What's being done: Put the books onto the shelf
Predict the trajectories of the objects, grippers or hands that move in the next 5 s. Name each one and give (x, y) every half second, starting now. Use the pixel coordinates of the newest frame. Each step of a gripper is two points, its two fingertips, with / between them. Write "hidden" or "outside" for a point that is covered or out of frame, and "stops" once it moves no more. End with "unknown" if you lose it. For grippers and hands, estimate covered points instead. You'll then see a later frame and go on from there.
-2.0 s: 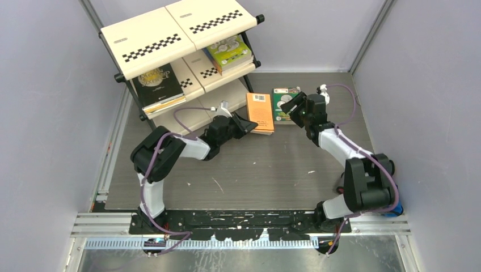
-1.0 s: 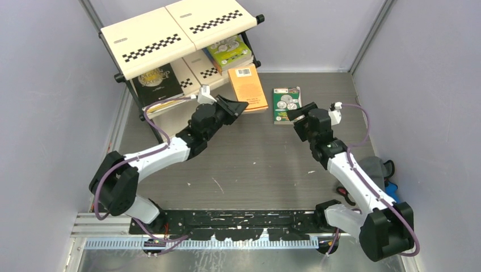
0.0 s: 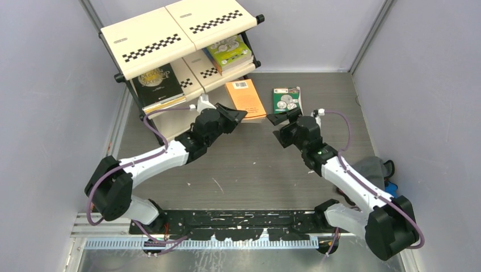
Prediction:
robot's left gripper: (244, 115)/(245, 112) (244, 110)/(246, 108) (244, 115)/(245, 113) (245, 116)/(246, 113) (245, 114)/(246, 111) (244, 113)/(245, 111) (243, 113)/(245, 110) (244, 112)/(245, 109) (244, 109)/(244, 106) (241, 105)/(242, 102) (244, 105)/(245, 102)
robot's right gripper: (268, 116)/(274, 131) (260, 108)/(264, 123) (258, 109)/(260, 124) (253, 110)/(255, 126) (250, 110)/(252, 126) (246, 108)/(248, 124) (247, 109)/(249, 125) (248, 109)/(250, 125) (250, 108)/(251, 125) (261, 104)/(262, 121) (256, 103)/(258, 120)

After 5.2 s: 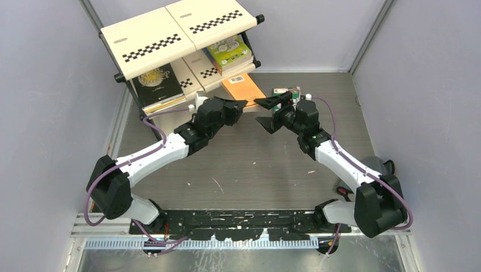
orange book: (244, 92) (246, 94) (247, 96) (249, 102) (252, 105) (250, 84) (242, 68) (235, 52) (230, 46) (228, 45) (226, 44)
robot's left gripper: (245, 105)/(246, 102) (247, 107)/(248, 104) (248, 109)/(249, 106) (253, 119)/(255, 116) (241, 125)/(245, 119) (226, 128)/(231, 122) (218, 132)/(224, 127) (218, 132)/(225, 128) (218, 131)/(226, 128) (216, 129)/(223, 126) (214, 128)/(222, 125)
robot's right gripper: (255, 101)/(257, 117) (252, 98)/(253, 112) (253, 102)/(253, 106) (259, 110)/(259, 114) (258, 109)/(259, 113) (258, 90)/(258, 94) (250, 73)/(251, 77) (241, 55)/(242, 59) (235, 49)/(236, 53) (232, 48)/(233, 52) (228, 50)/(229, 53)

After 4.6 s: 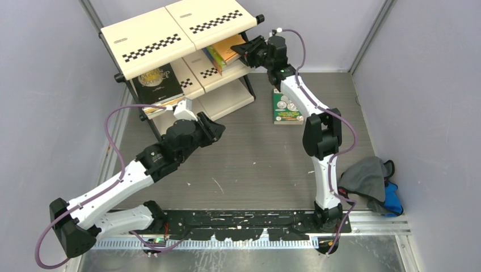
robot's right gripper: (231, 49)/(232, 53) (227, 50)/(229, 54) (228, 49)/(231, 53) (229, 44)/(235, 53) (237, 43)/(244, 53) (237, 46)/(245, 54) (241, 55)/(251, 63) (245, 56)/(255, 64) (246, 57)/(256, 65) (257, 55)/(258, 56) (255, 64)/(255, 64)

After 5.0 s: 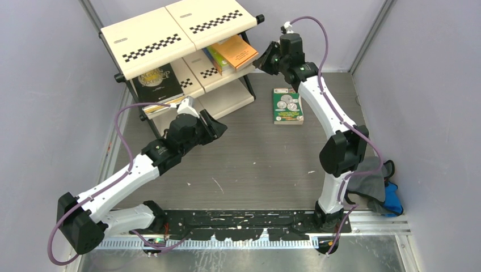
orange book: (233, 49) (232, 48) (228, 46) stops
robot's right gripper: (254, 64)/(254, 64) (248, 64)/(248, 64) (243, 61)/(243, 61) (236, 66)/(236, 66) (233, 66)/(233, 66) (229, 63)/(229, 63) (230, 66)/(230, 66) (231, 68)/(231, 68) (229, 62)/(229, 62) (231, 67)/(231, 67) (231, 68)/(231, 68)

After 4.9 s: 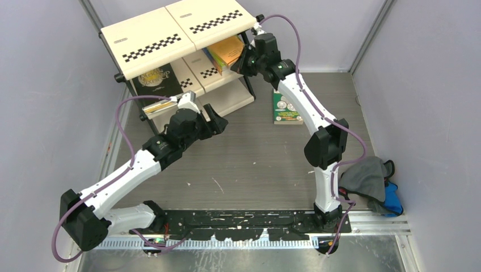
robot's right gripper: (231, 69)/(231, 69) (228, 64)/(228, 64) (224, 61)/(224, 61) (227, 67)/(227, 67) (230, 65)/(230, 65) (228, 63)/(228, 63) (228, 63)/(231, 64) (233, 61)/(234, 61) (233, 63)/(233, 63) stops

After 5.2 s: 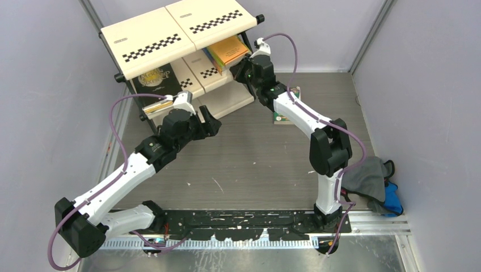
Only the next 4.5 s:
robot's left gripper: (204, 125)/(220, 122) (204, 125)/(220, 122) (204, 125)/(220, 122) (204, 125)/(220, 122) (204, 125)/(220, 122) (203, 125)/(219, 122) (207, 124)/(222, 122) (237, 133)/(253, 134) (254, 134)/(270, 135) (264, 124)/(278, 123)
robot's right gripper: (231, 69)/(231, 69) (230, 68)/(230, 68) (229, 70)/(230, 70) (227, 66)/(227, 66) (226, 65)/(226, 65) (225, 63)/(225, 63) (236, 69)/(242, 70) (290, 88)/(304, 95) (296, 105)/(308, 114) (293, 108)/(306, 117)

